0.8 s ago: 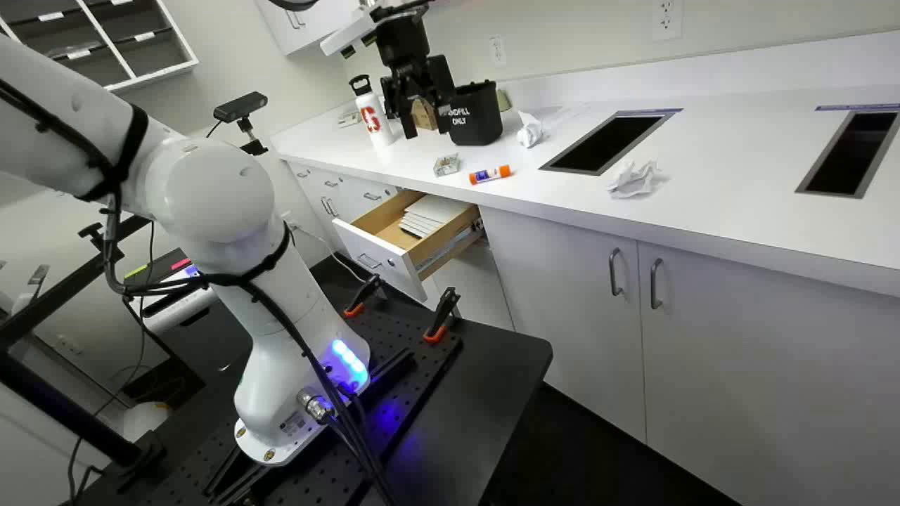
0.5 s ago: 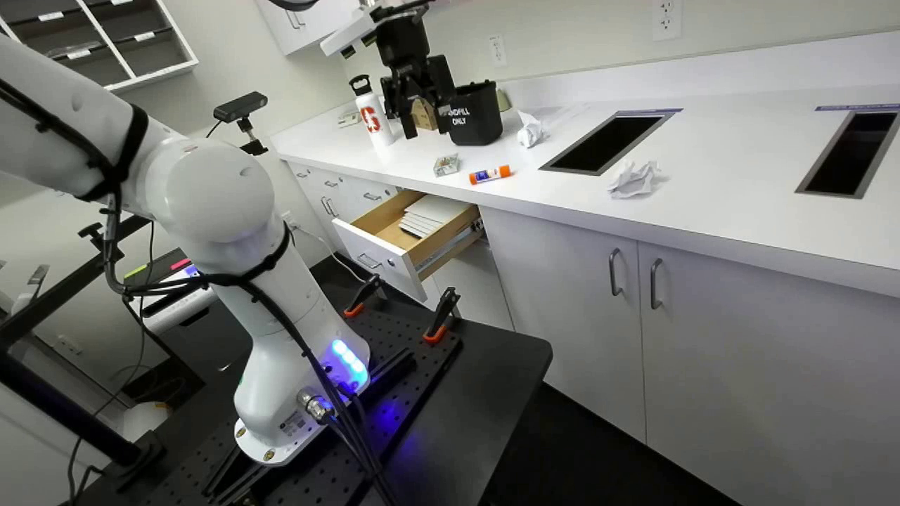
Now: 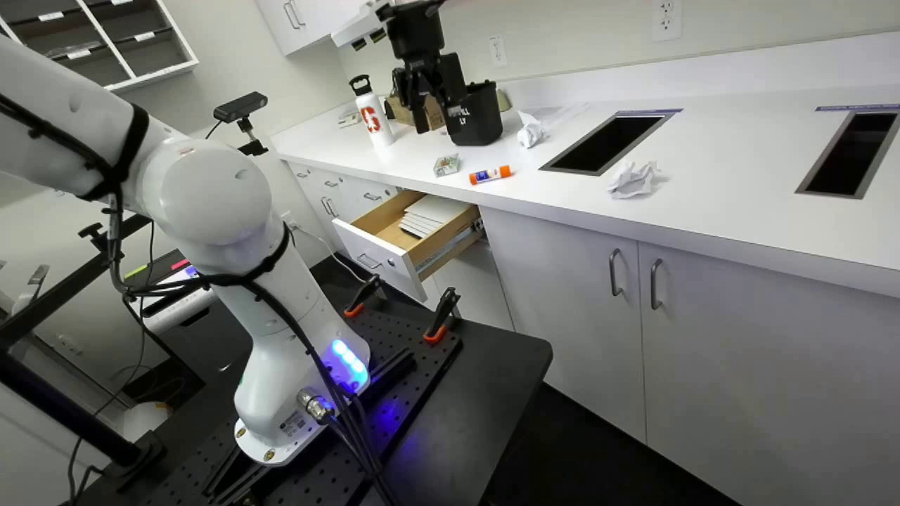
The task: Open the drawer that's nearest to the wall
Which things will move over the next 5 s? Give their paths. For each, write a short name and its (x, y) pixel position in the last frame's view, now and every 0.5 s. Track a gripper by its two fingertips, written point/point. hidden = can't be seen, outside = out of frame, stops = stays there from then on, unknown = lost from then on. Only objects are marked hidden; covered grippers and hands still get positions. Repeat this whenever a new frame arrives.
gripper: (456, 132)/(425, 132) (511, 172)/(489, 149) (557, 220)/(545, 182) (563, 218)/(562, 173) (583, 262)/(610, 209) (582, 302)/(625, 257) (582, 296)/(625, 251) (571, 279)/(623, 251) (591, 269)/(647, 257) (603, 278)/(659, 273) (612, 280)/(667, 278)

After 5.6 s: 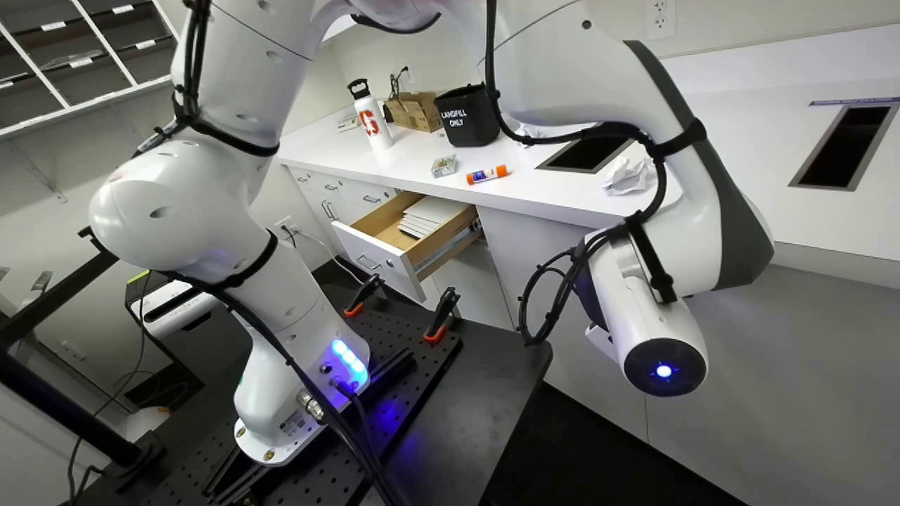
white cabinet door with metal handle: (778, 382) (778, 383) (775, 395) (772, 418) (772, 435) (776, 443) stops
gripper: (620, 275)/(651, 274) (643, 278)/(648, 278) (632, 301)/(638, 301) (626, 363)/(633, 364) (658, 446)/(667, 448) (636, 483)/(686, 487) (618, 502)/(716, 495) (613, 468)/(718, 425) (675, 341)/(736, 263) (662, 239)/(680, 174) (665, 241)/(683, 176)

